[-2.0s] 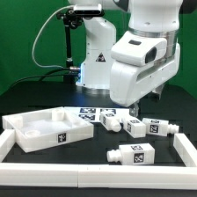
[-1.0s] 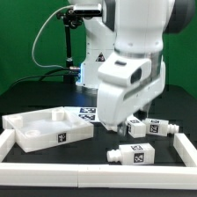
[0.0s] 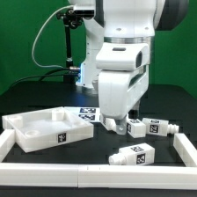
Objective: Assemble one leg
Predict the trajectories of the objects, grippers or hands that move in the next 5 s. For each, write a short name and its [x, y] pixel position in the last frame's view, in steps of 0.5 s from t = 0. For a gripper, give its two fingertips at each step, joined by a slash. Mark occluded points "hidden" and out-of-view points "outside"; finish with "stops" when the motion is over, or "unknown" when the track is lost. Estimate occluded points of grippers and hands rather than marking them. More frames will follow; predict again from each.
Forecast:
white table leg: [133, 156] [133, 156] [133, 156] [132, 156] [133, 154] [136, 136] [143, 108] [138, 101] [137, 95] [145, 99] [150, 107]
gripper: [121, 132]/[131, 120] [128, 137]/[136, 124] [136, 153]/[143, 138] [126, 163]/[133, 147] [121, 163]/[126, 152] [122, 127]/[128, 122] [128, 110]/[136, 107] [122, 98]/[131, 95] [121, 95]/[130, 93] [137, 102]/[146, 100] [141, 107]/[150, 105]

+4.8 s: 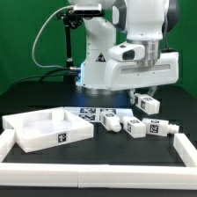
white table leg: [147, 103] [155, 113] [156, 115] stops
white table leg: [134, 126] [134, 126] [134, 126] [134, 126] [134, 126] [134, 126] [134, 126] [134, 126] [134, 123] [134, 119] [129, 117]
white table leg: [159, 127] [159, 127] [159, 127] [159, 127] [159, 127] [159, 127] [159, 127] [159, 127] [162, 127] [165, 126] [165, 126]
gripper: [137, 103]/[146, 102] [146, 113]/[155, 111] [137, 111]/[155, 108] [127, 104]/[149, 99] [138, 105]/[157, 100] [134, 108]/[153, 102] [126, 121]/[146, 115] [124, 129]/[143, 121] [128, 127]/[138, 123] [126, 119]/[135, 117] [121, 117]/[130, 115]

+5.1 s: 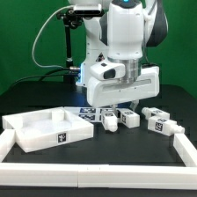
white square tabletop: [47, 128] [47, 128] [47, 128] [47, 128] [47, 128] [47, 128] [47, 128] [47, 128] [47, 128] [47, 128] [50, 126]
gripper: [120, 117]/[129, 115] [116, 118]/[129, 115] [95, 105]/[117, 100] [83, 104]/[105, 98] [63, 101]/[86, 95] [49, 103]/[71, 97] [25, 111]/[49, 104] [16, 116]/[41, 108] [6, 128]/[32, 119] [1, 134]/[26, 125] [9, 130]/[16, 128]

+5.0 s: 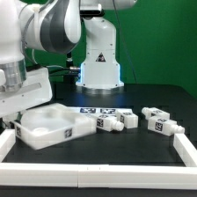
white square tabletop: [50, 126] [56, 126] [58, 127] [79, 133] [112, 142] [146, 151] stops
gripper: [9, 130]/[16, 128] [16, 126]/[18, 125] [18, 127]/[21, 126] [50, 136]/[53, 136] [93, 146]/[96, 147] [98, 148]/[105, 148] [90, 135]/[118, 137] [106, 109]/[136, 111] [122, 106]/[150, 106] [129, 101]/[155, 101] [133, 103]/[153, 100]

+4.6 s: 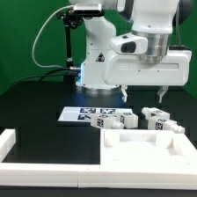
white table leg: [127, 118] [127, 118] [127, 118] [127, 118] [127, 118] [127, 118] [127, 118] [128, 119] [140, 91] [151, 94] [160, 96]
gripper: [129, 102]/[155, 102] [133, 103]/[153, 100] [124, 102]/[146, 101] [122, 100]/[145, 99] [122, 104]/[145, 103] [118, 111]/[141, 112] [117, 115]/[139, 116] [123, 115]/[133, 115] [133, 88]/[145, 88] [137, 93]/[149, 92] [150, 88]/[163, 87]

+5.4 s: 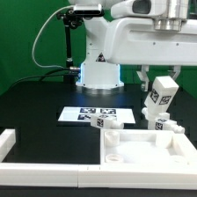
white table leg: [161, 98] [170, 108] [179, 118] [185, 127] [182, 135] [179, 140] stops
white square tabletop: [146, 151] [146, 151] [146, 151] [146, 151] [144, 151] [142, 151] [141, 151] [141, 151] [141, 151] [142, 151] [145, 151]
gripper: [150, 91]/[164, 91] [158, 99]/[172, 99] [159, 105]/[173, 105] [174, 124]/[188, 124] [170, 133]/[184, 133] [165, 134]/[183, 134] [158, 134]/[190, 133] [165, 130]/outside [165, 132]/[193, 129] [171, 130]/[188, 131] [175, 130]/[190, 134]

